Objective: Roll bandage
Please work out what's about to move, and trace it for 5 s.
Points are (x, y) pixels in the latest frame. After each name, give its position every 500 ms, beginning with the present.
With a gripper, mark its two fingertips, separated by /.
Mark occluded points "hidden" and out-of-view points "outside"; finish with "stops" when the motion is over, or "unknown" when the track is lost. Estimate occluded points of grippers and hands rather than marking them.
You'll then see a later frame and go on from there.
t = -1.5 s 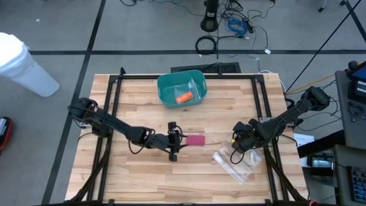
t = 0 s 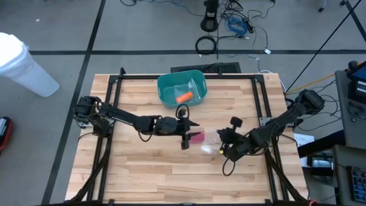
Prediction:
clear plastic zip bag: (213, 142) (211, 141) (209, 139) (202, 141) (202, 144) (204, 143) (205, 138) (205, 137) (205, 141) (207, 140) (209, 138)
pink rolled bandage: (196, 137) (195, 133) (194, 129) stops
robot's left gripper: (199, 125)/(200, 133) (200, 128)/(201, 135) (199, 128)/(200, 134) (199, 136)/(199, 136) (195, 135)/(195, 135) (195, 134)/(195, 134) (195, 128)/(195, 128) (196, 130)/(196, 130) (198, 131)/(198, 131) (200, 132)/(200, 132) (201, 137)/(201, 137)
robot's right gripper: (218, 132)/(218, 131) (207, 126)/(207, 126) (203, 135)/(203, 135) (204, 133)/(204, 133) (210, 147)/(211, 142) (209, 155)/(210, 149) (204, 147)/(206, 143) (201, 139)/(202, 136) (202, 143)/(203, 141) (199, 147)/(203, 140) (203, 139)/(203, 138)

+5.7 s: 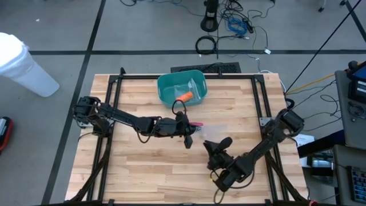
clear plastic zip bag: (209, 132) (210, 128) (210, 121) (210, 118) (210, 120) (208, 124) (205, 129) (197, 141) (196, 144) (194, 143) (192, 143)
robot's left gripper: (201, 127)/(201, 127) (203, 123)/(203, 123) (203, 118)/(203, 118) (203, 114)/(203, 114) (204, 115)/(204, 115) (205, 123)/(205, 123) (200, 129)/(200, 129) (189, 138)/(189, 138) (185, 149)/(185, 149) (185, 139)/(185, 146) (184, 133)/(184, 144)
robot's right gripper: (204, 142)/(205, 140) (214, 136)/(220, 127) (208, 125)/(215, 117) (210, 128)/(215, 123) (209, 121)/(214, 117) (209, 122)/(210, 122) (207, 130)/(207, 130) (212, 130)/(212, 130) (210, 136)/(210, 136) (208, 137)/(208, 137) (206, 137)/(206, 137)

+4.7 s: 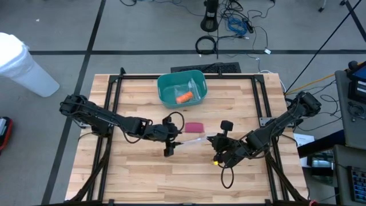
clear plastic zip bag: (193, 142) (191, 143) (189, 143) (186, 141) (186, 138) (191, 138) (192, 142) (191, 146) (190, 146) (188, 144) (187, 143)
robot's left gripper: (182, 133)/(183, 143) (186, 132)/(185, 144) (190, 130)/(190, 142) (191, 133)/(191, 139) (190, 134)/(190, 135) (187, 134)/(187, 135) (186, 135)/(186, 136) (186, 135)/(186, 136) (187, 138)/(187, 139) (185, 136)/(185, 142) (181, 128)/(182, 136)
robot's right gripper: (208, 137)/(208, 137) (205, 136)/(205, 136) (199, 136)/(199, 136) (198, 135)/(198, 135) (198, 133)/(198, 133) (204, 131)/(204, 131) (203, 137)/(204, 137) (195, 143)/(196, 134) (190, 140)/(190, 137) (191, 138)/(191, 138) (192, 136)/(192, 136)

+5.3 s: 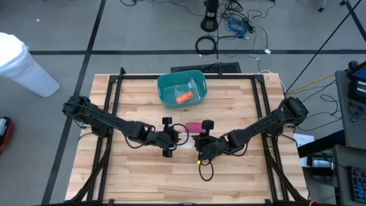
robot's left gripper: (181, 132)/(181, 138) (179, 137)/(179, 137) (180, 138)/(180, 138) (181, 140)/(181, 140) (180, 140)/(180, 140) (180, 138)/(180, 138) (180, 137)/(180, 137) stops
robot's right gripper: (192, 136)/(192, 136) (192, 136)/(193, 136) (188, 141)/(188, 136) (185, 142)/(186, 136) (186, 139)/(186, 139) (189, 138)/(189, 138) (192, 140)/(192, 140) (198, 142)/(198, 141) (203, 144)/(204, 144) (206, 147)/(206, 145) (204, 147)/(205, 142)

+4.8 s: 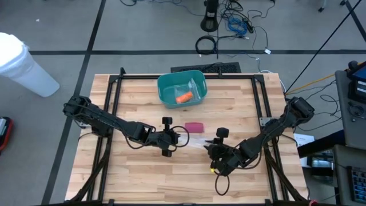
robot's left gripper: (180, 134)/(180, 134) (182, 138)/(182, 138) (182, 139)/(182, 139) (183, 139)/(183, 139) (184, 140)/(184, 140) (184, 140)/(184, 140) (185, 138)/(185, 138) (185, 136)/(185, 136) (186, 139)/(186, 139) (189, 140)/(189, 141) (185, 130)/(188, 138)
robot's right gripper: (205, 145)/(206, 141) (194, 143)/(194, 139) (191, 143)/(191, 140) (190, 142)/(190, 140) (190, 143)/(190, 140) (191, 142)/(192, 140) (191, 143)/(192, 141) (191, 144)/(192, 141) (194, 140)/(195, 137) (195, 135)/(195, 135) (197, 131)/(197, 131)

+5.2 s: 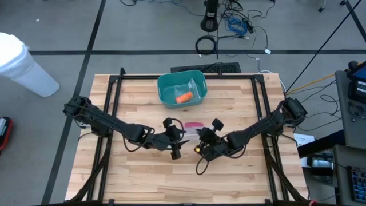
clear plastic zip bag: (189, 135) (187, 141) (188, 141) (188, 141) (188, 141) (188, 141) (188, 140) (190, 139) (191, 136) (193, 140) (193, 144)
robot's left gripper: (187, 132)/(189, 140) (188, 144)/(187, 153) (195, 146)/(192, 154) (197, 142)/(195, 150) (196, 141)/(194, 149) (195, 140)/(193, 145) (193, 138)/(193, 141) (193, 138)/(192, 141) (191, 139)/(191, 139) (190, 142)/(190, 142) (190, 157)/(190, 157)
robot's right gripper: (197, 130)/(197, 130) (196, 136)/(196, 136) (195, 138)/(195, 138) (195, 139)/(195, 139) (194, 139)/(194, 139) (194, 137)/(194, 137) (194, 138)/(194, 138) (193, 138)/(193, 138) (193, 138)/(193, 138) (196, 135)/(196, 135) (198, 131)/(198, 131)

